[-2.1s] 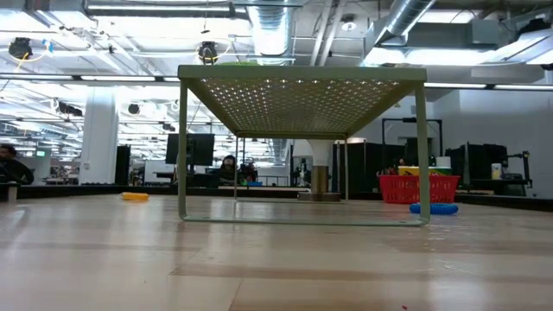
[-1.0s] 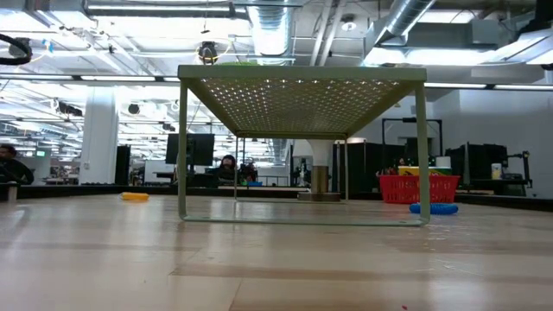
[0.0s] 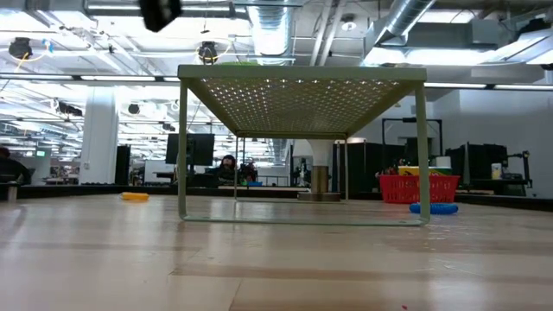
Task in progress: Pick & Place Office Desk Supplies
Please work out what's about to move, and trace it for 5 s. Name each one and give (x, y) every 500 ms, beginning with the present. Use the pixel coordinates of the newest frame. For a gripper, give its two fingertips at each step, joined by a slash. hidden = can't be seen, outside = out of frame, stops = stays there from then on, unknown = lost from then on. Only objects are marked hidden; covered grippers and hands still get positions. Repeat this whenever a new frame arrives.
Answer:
red ring: hidden hidden hidden hidden (286, 2) (531, 1) hidden hidden hidden hidden hidden
robot's left gripper: outside outside outside outside outside outside (95, 82)/(99, 68) (138, 107)/(148, 102) (143, 106)/(155, 103) (140, 115)/(151, 113) (152, 134)/(162, 132)

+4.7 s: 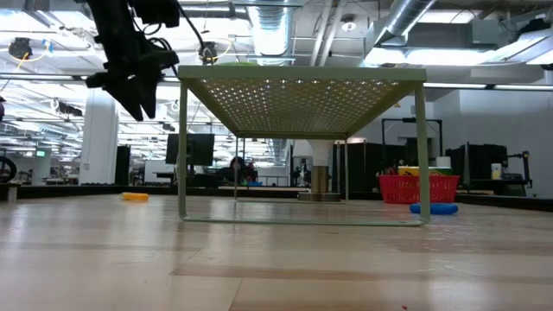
yellow ring: (135, 196) (135, 196) (135, 196) (135, 196) (135, 196) (133, 171) (133, 94) hidden hidden hidden hidden
robot's left gripper: (141, 119)/(152, 117) (153, 141)/(162, 141) (149, 155)/(162, 156) (130, 190)/(144, 192) (138, 200)/(143, 201) (147, 186)/(147, 186) (136, 88)/(136, 88) outside outside outside outside

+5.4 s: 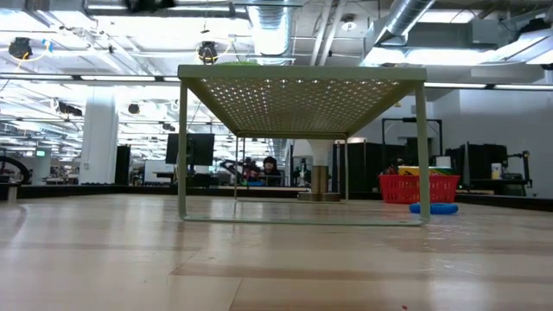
robot's left gripper: outside outside (60, 135)/(68, 131) (135, 99)/(147, 90) (155, 88)/(166, 76) (156, 88)/(166, 76) (164, 66)/(168, 50) outside (190, 42)/(190, 17) (204, 58)/(211, 36) (203, 65)/(209, 47)

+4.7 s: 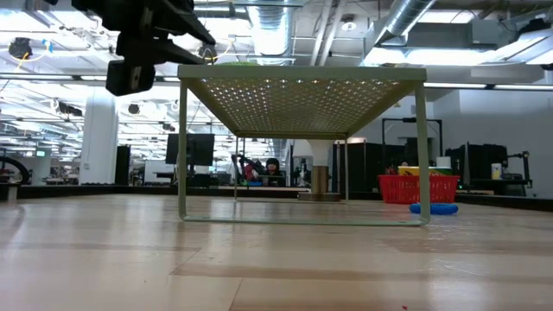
green ring: (237, 66) (243, 66) (245, 65) (255, 16) hidden hidden hidden hidden hidden hidden hidden
robot's left gripper: (203, 61)/(209, 42) (207, 72)/(213, 54) (212, 69)/(212, 69) outside outside outside outside outside outside outside outside

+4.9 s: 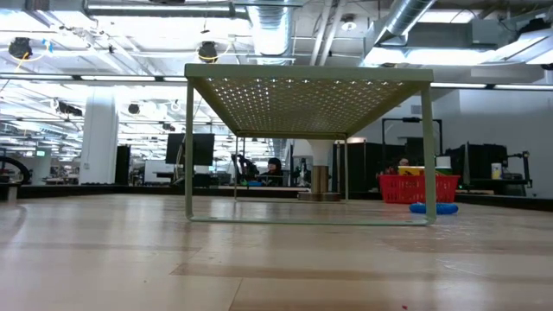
robot's left gripper: outside outside outside outside (138, 4)/outside (141, 11)/outside (144, 8)/outside (211, 27)/(208, 16) (280, 68)/(278, 60) (288, 95)/(287, 91) (286, 104)/(286, 101)

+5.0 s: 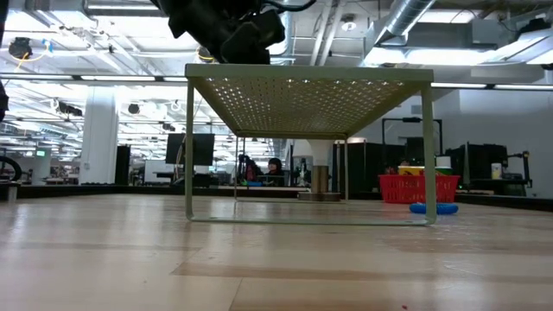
robot's left gripper: (286, 104)/(286, 101) (287, 108)/(287, 108) (288, 64)/(288, 64) outside outside outside outside outside outside outside outside

